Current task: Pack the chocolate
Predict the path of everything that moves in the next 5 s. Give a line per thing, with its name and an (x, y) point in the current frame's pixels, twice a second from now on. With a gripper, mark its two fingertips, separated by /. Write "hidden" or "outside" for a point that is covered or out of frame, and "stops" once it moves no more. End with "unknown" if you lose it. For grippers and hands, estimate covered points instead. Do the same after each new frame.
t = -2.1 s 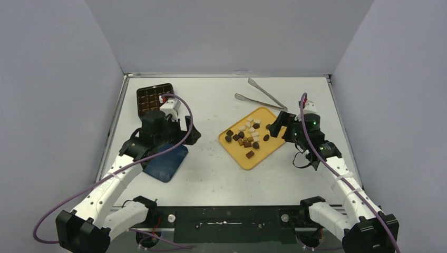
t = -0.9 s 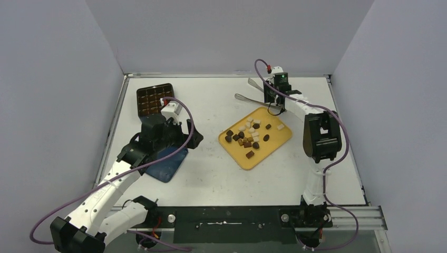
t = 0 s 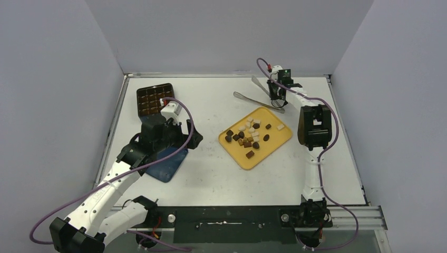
metal tongs: (261, 96) (260, 89) (220, 96) (213, 105) (210, 116) stops
robot's left gripper: (184, 134)/(202, 136) (179, 134)/(197, 136) (171, 134)/(191, 133) (168, 133)/(188, 132) (165, 132)/(186, 131) (166, 133)/(187, 131) (183, 117)/(202, 116) (197, 119)/(215, 120) (199, 120)/(216, 121) stops
robot's right gripper: (271, 96)/(272, 96) (269, 92)/(269, 92) (230, 101)/(230, 101) (220, 115)/(220, 115) (214, 122)/(217, 125) (211, 120)/(226, 127) (232, 136)/(249, 134) (239, 138)/(257, 135) (234, 140)/(252, 137) stops

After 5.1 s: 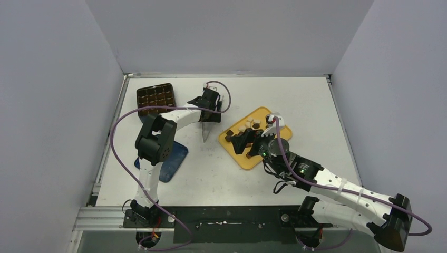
metal tongs: (211, 117) (209, 115) (208, 114) (214, 137) (215, 146) (216, 148) (217, 149) (208, 137) (190, 114) (178, 112) (168, 112)
robot's left gripper: (202, 119)/(215, 120) (202, 117)/(213, 118) (200, 115)/(211, 116) (209, 136)/(219, 139) (211, 145)/(219, 149) (212, 148)/(220, 152) (214, 150)/(219, 153) (213, 146)/(217, 148) (189, 117)/(194, 118) (163, 113)/(168, 113) (164, 120)/(169, 120)
robot's right gripper: (232, 137)/(250, 135) (231, 139)/(248, 138) (228, 141)/(246, 141) (245, 139)/(263, 140) (256, 138)/(275, 141) (256, 138)/(275, 141) (257, 138)/(275, 141) (256, 138)/(274, 141) (252, 140)/(271, 143) stops

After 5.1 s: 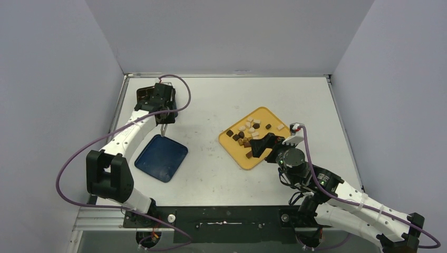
metal tongs: (166, 112) (166, 112) (168, 113) (180, 118) (198, 131) (216, 142) (218, 141) (219, 142) (219, 142) (219, 141) (209, 133)
robot's left gripper: (164, 121)/(169, 120) (164, 120)/(170, 120) (163, 120)/(170, 119) (178, 119)/(186, 120) (202, 136)/(209, 139) (212, 144)/(218, 148) (213, 142)/(220, 146) stops
robot's right gripper: (252, 140)/(270, 143) (251, 140)/(270, 143) (252, 140)/(270, 143) (256, 141)/(275, 144) (259, 140)/(278, 144) (261, 138)/(280, 142) stops

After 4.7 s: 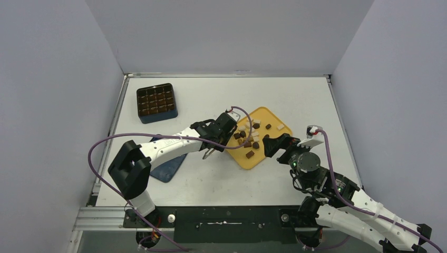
metal tongs: (219, 140) (202, 128) (182, 113) (166, 112) (159, 114) (160, 114) (160, 115) (172, 118) (186, 122) (207, 132) (224, 156)
robot's left gripper: (216, 142)/(220, 145) (215, 140)/(219, 142) (195, 119)/(199, 120) (161, 119)/(165, 119) (158, 121)/(162, 121) (159, 122)/(164, 122) (158, 123)/(164, 122) (159, 123)/(165, 122) (172, 120)/(178, 120) (205, 131)/(211, 134) (225, 155)/(230, 159)

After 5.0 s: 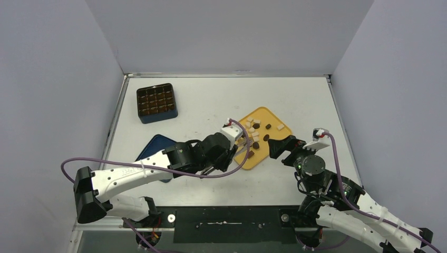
metal tongs: (224, 157) (233, 163) (231, 165) (233, 167) (234, 168) (234, 165) (232, 159) (227, 152) (222, 144) (216, 136) (179, 120)
robot's left gripper: (225, 156)/(230, 159) (231, 160)/(236, 164) (232, 162)/(237, 166) (233, 164)/(238, 168) (233, 165)/(238, 169) (231, 163)/(237, 167) (230, 158)/(236, 163) (230, 159)/(236, 163) (228, 158)/(232, 161) (218, 140)/(222, 141) (174, 117)/(178, 117)
robot's right gripper: (270, 140)/(288, 144) (270, 139)/(288, 144) (272, 139)/(290, 144) (272, 139)/(290, 144) (273, 139)/(290, 144) (273, 139)/(290, 144) (273, 139)/(290, 144) (273, 139)/(290, 144) (272, 139)/(290, 144) (270, 139)/(288, 144) (261, 141)/(279, 144)

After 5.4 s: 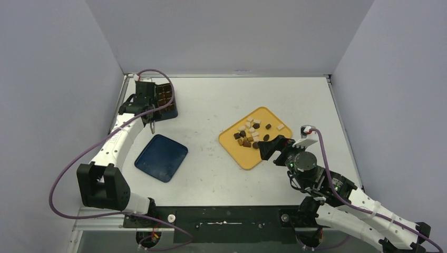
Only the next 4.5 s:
metal tongs: (150, 108) (148, 109) (149, 110) (149, 110) (178, 121) (205, 134) (215, 140) (221, 146) stops
robot's left gripper: (151, 116)/(155, 115) (149, 118)/(152, 117) (149, 120)/(154, 118) (149, 120)/(155, 119) (177, 121)/(183, 121) (203, 134)/(209, 135) (213, 141)/(219, 143) (218, 147)/(224, 150) stops

